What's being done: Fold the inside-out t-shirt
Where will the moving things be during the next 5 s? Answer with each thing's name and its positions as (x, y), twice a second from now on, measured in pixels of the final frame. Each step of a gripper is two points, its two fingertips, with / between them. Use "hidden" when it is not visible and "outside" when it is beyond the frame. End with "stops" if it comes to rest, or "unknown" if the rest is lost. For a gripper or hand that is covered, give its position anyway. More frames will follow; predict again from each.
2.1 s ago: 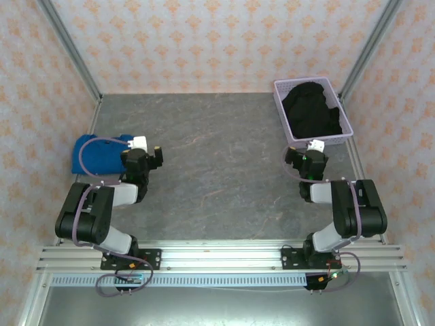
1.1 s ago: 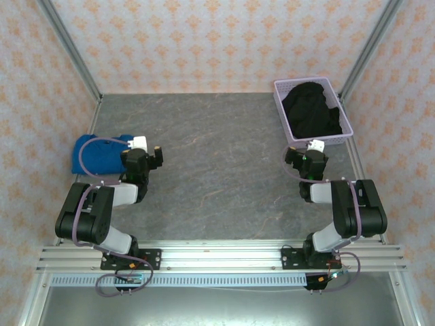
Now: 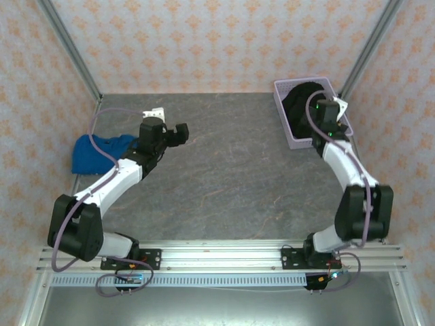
black t-shirt: (311, 112) (311, 112) (312, 98) (280, 98) (222, 131) (213, 140) (209, 144) (209, 144) (211, 140) (220, 135) (228, 142)
purple plastic basket: (313, 112) (313, 112) (313, 112) (313, 112) (313, 112) (315, 112) (325, 111) (332, 111) stops
robot's left gripper: (159, 129)/(182, 126) (168, 137)/(190, 134) (165, 141)/(187, 137) (143, 140)/(167, 132) (128, 143)/(153, 133) (139, 148)/(164, 140) (142, 150)/(167, 142) (169, 158)/(189, 156) (187, 168)/(194, 169) (146, 112)/(146, 112) (102, 83)/(102, 83)
robot's right gripper: (313, 114)/(336, 125) (305, 110)/(324, 121) (308, 109)/(309, 109) (297, 49)/(298, 50) (224, 108)/(241, 109) (282, 117)/(300, 116) (307, 115)/(315, 116) (249, 126)/(267, 125) (248, 144)/(251, 143) (301, 80)/(301, 80) (336, 68)/(336, 68)

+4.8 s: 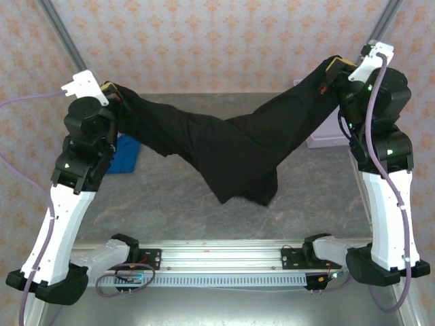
black t-shirt: (231, 137) (222, 149) (220, 154) (221, 154) (225, 156) (228, 158) (227, 155) (224, 149) (222, 143) (224, 144) (200, 149)
robot's left gripper: (108, 86)/(108, 86) (129, 87)/(129, 87) (161, 113)/(161, 113) (158, 111)/(158, 111) (156, 119)/(156, 119) (157, 157)/(177, 158) (185, 188)/(199, 193) (198, 188)/(200, 189) (181, 138)/(181, 138) (134, 85)/(134, 85) (143, 61)/(143, 61)
robot's right gripper: (337, 60)/(337, 60) (315, 73)/(317, 74) (254, 140)/(268, 137) (210, 196)/(218, 187) (234, 165)/(234, 165) (249, 152)/(249, 152) (249, 148)/(249, 148) (250, 149)/(250, 149) (272, 120)/(272, 120) (334, 95)/(334, 95) (307, 60)/(307, 60)

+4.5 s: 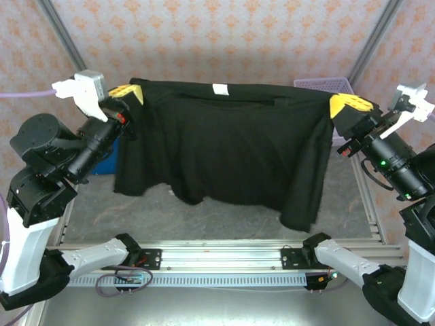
black t-shirt: (224, 144) (200, 149) (177, 154) (162, 158) (162, 158) (169, 154) (206, 137) (205, 135) (213, 137) (222, 139) (222, 140)
robot's left gripper: (134, 84)/(134, 84) (145, 62)/(145, 62) (169, 78)/(169, 78) (161, 77)/(161, 77) (160, 77)/(160, 77) (152, 76)/(152, 76) (113, 76)/(113, 76) (104, 76)/(104, 76) (162, 57)/(162, 57) (168, 81)/(183, 80) (208, 186)/(219, 196)
robot's right gripper: (334, 94)/(334, 94) (305, 60)/(305, 60) (219, 135)/(231, 131) (192, 159)/(204, 157) (187, 154)/(197, 154) (203, 150)/(203, 150) (302, 91)/(302, 91) (333, 96)/(333, 96) (296, 55)/(296, 55) (266, 80)/(278, 78) (264, 175)/(276, 174)

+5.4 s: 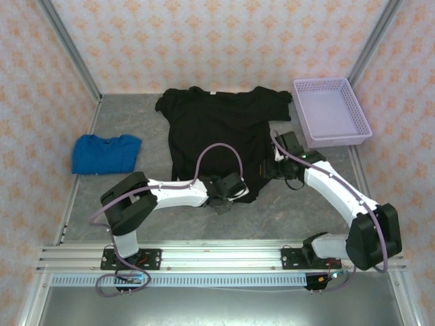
robot's left gripper: (223, 196)/(226, 201) (228, 179)/(228, 179) (227, 184)/(227, 184) (230, 182)/(231, 182) (227, 178)/(236, 186) (235, 182)/(241, 191) (237, 183)/(237, 184) (237, 177)/(237, 177) (232, 171)/(232, 171) (230, 166)/(230, 166) (229, 165)/(229, 165)
robot's right gripper: (265, 171)/(277, 171) (254, 191)/(265, 193) (239, 185)/(241, 186) (263, 171)/(263, 171) (263, 160)/(263, 160) (264, 157)/(264, 157) (263, 158)/(263, 158) (265, 159)/(265, 159) (267, 160)/(276, 162) (240, 170)/(252, 168) (241, 167)/(243, 166)

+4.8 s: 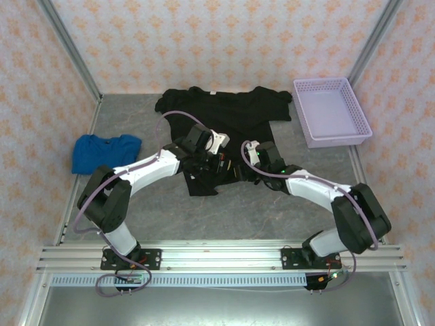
robot's left gripper: (229, 165)/(229, 165) (224, 168)/(224, 168) (220, 169)/(227, 172) (221, 173)/(228, 176) (226, 167)/(226, 167) (219, 153)/(220, 153) (224, 139)/(224, 139) (221, 140)/(221, 140) (214, 139)/(214, 139) (221, 138)/(221, 138) (236, 139)/(236, 139)
robot's right gripper: (237, 169)/(249, 165) (243, 163)/(243, 163) (241, 158)/(241, 158) (245, 157)/(245, 157) (241, 172)/(253, 169) (223, 169)/(229, 166) (222, 155)/(227, 152) (208, 162)/(214, 157) (216, 150)/(222, 146) (215, 142)/(223, 139) (226, 145)/(234, 142)

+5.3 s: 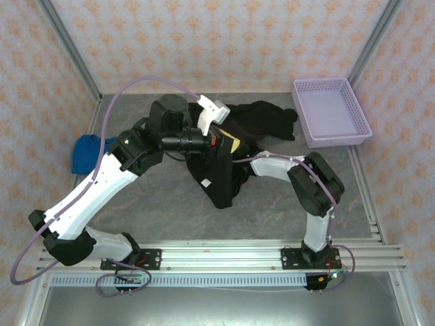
black t-shirt: (226, 141) (224, 147) (217, 142) (211, 140) (215, 142) (215, 145) (212, 149) (218, 155) (227, 163) (229, 161) (222, 150)
robot's left gripper: (238, 142)/(238, 142) (234, 127)/(234, 127) (213, 109)/(213, 109) (164, 91)/(164, 91) (159, 102)/(159, 102) (165, 100)/(165, 100) (172, 88)/(172, 88) (154, 115)/(154, 115) (192, 143)/(210, 143) (227, 147)/(231, 147) (195, 135)/(195, 135)
robot's right gripper: (228, 146)/(238, 142) (216, 140)/(230, 132) (223, 145)/(237, 136) (229, 148)/(229, 148) (226, 140)/(226, 140) (214, 138)/(214, 138) (215, 157)/(215, 157) (234, 113)/(234, 113) (236, 133)/(236, 133) (241, 132)/(241, 132) (273, 128)/(273, 128)

